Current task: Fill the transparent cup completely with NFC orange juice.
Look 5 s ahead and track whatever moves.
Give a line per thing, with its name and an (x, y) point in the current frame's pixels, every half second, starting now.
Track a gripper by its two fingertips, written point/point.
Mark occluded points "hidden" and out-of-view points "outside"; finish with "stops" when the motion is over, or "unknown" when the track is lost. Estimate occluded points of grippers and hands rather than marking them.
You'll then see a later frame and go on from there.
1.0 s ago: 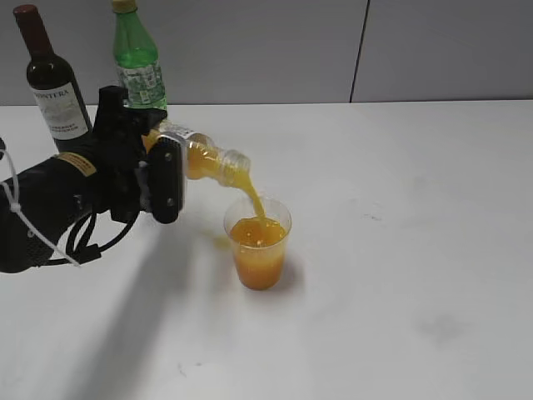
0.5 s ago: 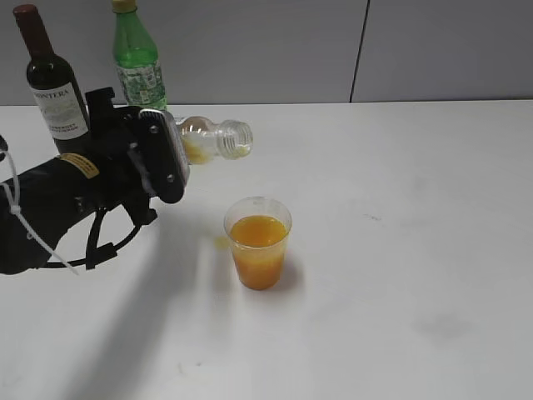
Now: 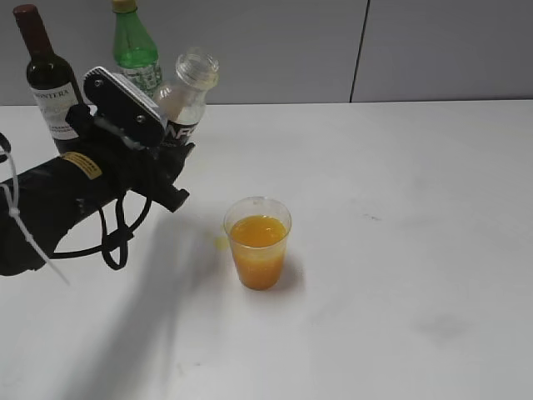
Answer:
clear NFC orange juice bottle: (175, 119) (161, 106) (146, 93) (180, 93) (194, 107) (208, 121) (220, 132) stops
robot's left gripper: (168, 118)/(195, 150) (166, 124)/(199, 142) (159, 107)/(187, 124) (195, 106)/(219, 122) (201, 115)/(224, 130) (222, 142)/(243, 159) (230, 139)/(253, 158) (227, 118)/(257, 141) (217, 48)/(251, 74) outside/(218, 10) (51, 13)/(100, 40)

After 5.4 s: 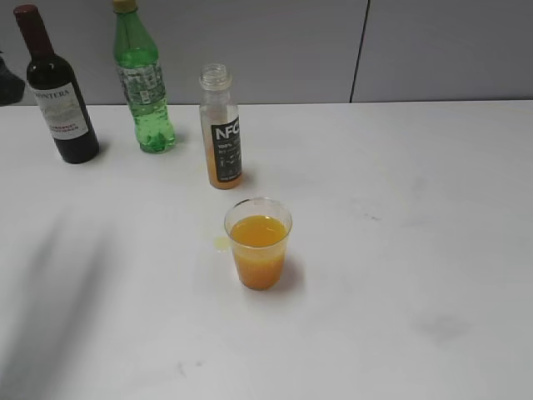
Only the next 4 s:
robot's left gripper: outside/(9, 85) outside outside outside stops

